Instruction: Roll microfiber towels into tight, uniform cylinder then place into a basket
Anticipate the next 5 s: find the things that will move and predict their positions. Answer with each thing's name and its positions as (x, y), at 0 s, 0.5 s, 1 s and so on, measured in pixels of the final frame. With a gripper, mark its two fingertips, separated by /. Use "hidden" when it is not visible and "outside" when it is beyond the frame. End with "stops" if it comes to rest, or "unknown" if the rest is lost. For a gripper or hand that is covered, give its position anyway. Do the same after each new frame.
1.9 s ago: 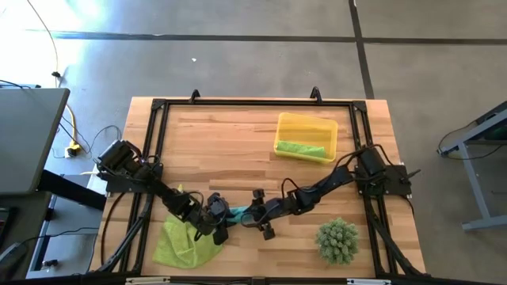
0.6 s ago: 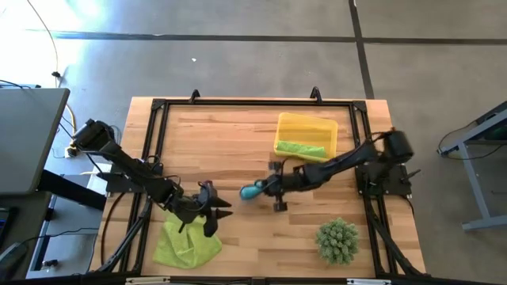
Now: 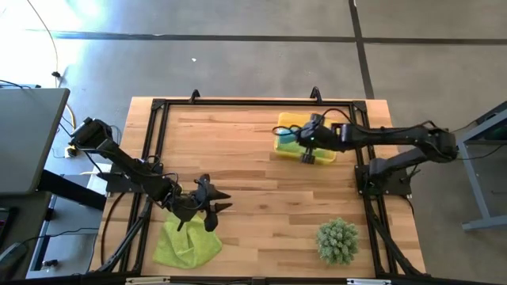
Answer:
rolled teal towel: (292, 136) (298, 140) (300, 142) (301, 142) (303, 139) (305, 136) stops
yellow-green microfiber towel: (185, 236) (185, 236) (185, 236) (185, 236) (185, 236) (185, 236) (185, 236) (204, 231) (232, 218) (242, 202) (242, 202)
robot's left gripper: (231, 198)/(233, 205) (232, 193)/(233, 200) (233, 187)/(236, 193) (234, 191)/(235, 197) (229, 198)/(230, 205) (204, 225)/(205, 231) (186, 226)/(186, 232) (206, 220)/(206, 227) (232, 208)/(233, 215) (241, 192)/(242, 198) (244, 216)/(243, 222)
robot's right gripper: (299, 137)/(299, 137) (302, 141)/(302, 141) (303, 144)/(303, 143) (302, 148)/(304, 140) (302, 140)/(306, 131) (299, 144)/(303, 136) (293, 174)/(294, 164) (294, 179)/(294, 169) stops

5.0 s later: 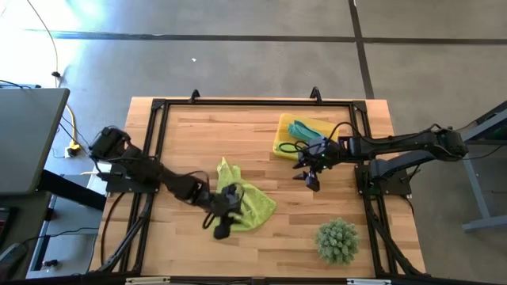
yellow-green microfiber towel: (242, 202) (242, 202) (242, 202) (242, 202) (242, 203) (242, 201) (241, 200) (243, 200) (247, 200) (250, 201) (250, 171)
robot's left gripper: (244, 216)/(243, 222) (223, 223)/(222, 229) (218, 224)/(216, 230) (221, 226)/(220, 233) (221, 226)/(220, 233) (221, 225)/(221, 226) (221, 223)/(221, 223) (219, 195)/(219, 195) (223, 158)/(223, 158) (228, 201)/(228, 201) (219, 154)/(219, 154)
robot's right gripper: (293, 178)/(293, 169) (284, 174)/(283, 164) (280, 192)/(277, 182) (276, 208)/(271, 199) (276, 207)/(274, 205) (275, 209)/(275, 209) (275, 204)/(275, 204) (273, 176)/(273, 176) (280, 131)/(280, 131) (283, 187)/(283, 187) (282, 131)/(282, 131)

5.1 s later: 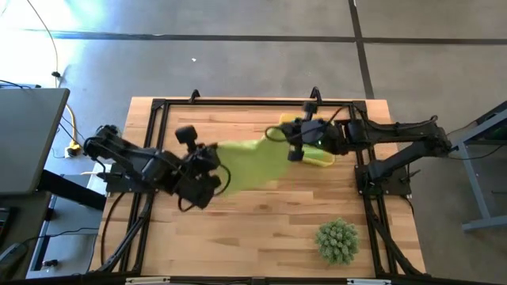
yellow-green microfiber towel: (250, 164) (242, 135) (234, 181) (231, 187) (227, 192) (227, 189) (227, 187) (228, 188) (229, 187) (229, 187) (233, 188)
robot's left gripper: (216, 144)/(216, 144) (214, 144)/(214, 144) (222, 207)/(222, 207) (222, 231)/(222, 231) (205, 210)/(205, 210) (207, 201)/(207, 201) (199, 193)/(199, 193) (200, 190)/(200, 190) (200, 188)/(200, 188) (198, 190)/(198, 190) (179, 185)/(184, 188)
robot's right gripper: (284, 123)/(284, 123) (282, 129)/(282, 129) (272, 188)/(272, 188) (269, 201)/(269, 201) (257, 179)/(257, 179) (251, 171)/(251, 171) (247, 161)/(247, 161) (246, 162)/(246, 162) (247, 160)/(247, 156) (245, 174)/(246, 165) (250, 185)/(252, 177)

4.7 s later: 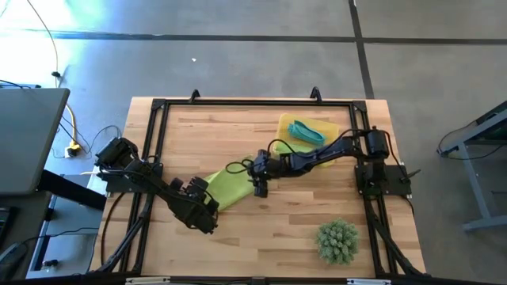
yellow-green microfiber towel: (230, 187) (235, 189) (240, 190) (245, 192) (245, 192) (242, 196) stops
robot's left gripper: (197, 190)/(198, 191) (181, 185)/(187, 189) (202, 197)/(207, 201) (225, 210)/(228, 215) (218, 202)/(220, 208) (231, 221)/(232, 227) (229, 215)/(228, 221) (216, 216)/(212, 221) (227, 225)/(222, 230) (228, 232)/(224, 237) (228, 235)/(226, 238)
robot's right gripper: (248, 180)/(249, 172) (254, 183)/(257, 175) (254, 165)/(257, 157) (257, 165)/(261, 157) (273, 188)/(276, 181) (259, 177)/(260, 168) (268, 184)/(268, 175) (271, 209)/(268, 201) (268, 222)/(263, 214) (265, 228)/(260, 221) (264, 232)/(260, 224)

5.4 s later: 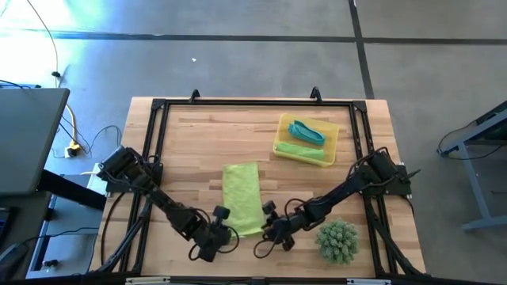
robot's left gripper: (229, 236)/(228, 236) (229, 238)/(229, 238) (231, 235)/(231, 235) (231, 224)/(231, 224) (232, 221)/(232, 221) stops
robot's right gripper: (263, 231)/(261, 228) (264, 232)/(264, 231) (265, 234)/(265, 234) (265, 236)/(265, 236) (265, 229)/(265, 229) (268, 225)/(268, 225) (271, 230)/(272, 225) (261, 238)/(261, 233) (263, 225)/(263, 220) (268, 233)/(267, 227) (266, 233)/(265, 223)

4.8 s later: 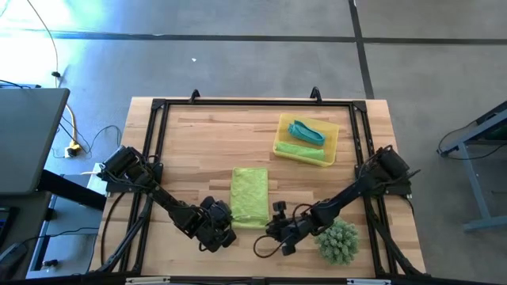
yellow-green microfiber towel: (250, 199) (249, 200) (248, 200) (248, 200) (248, 201) (246, 208) stops
robot's left gripper: (233, 218)/(233, 218) (232, 220)/(232, 220) (227, 218)/(228, 222) (234, 233)/(233, 240) (236, 224)/(235, 232) (233, 239)/(233, 239) (231, 237)/(231, 237) stops
robot's right gripper: (267, 234)/(266, 227) (266, 230)/(265, 221) (269, 226)/(268, 224) (268, 226)/(268, 224) (268, 226)/(268, 224) (267, 234)/(267, 234) (266, 234)/(266, 234) (268, 237)/(267, 233) (267, 243)/(264, 239) (264, 237)/(261, 231) (267, 236)/(264, 228)

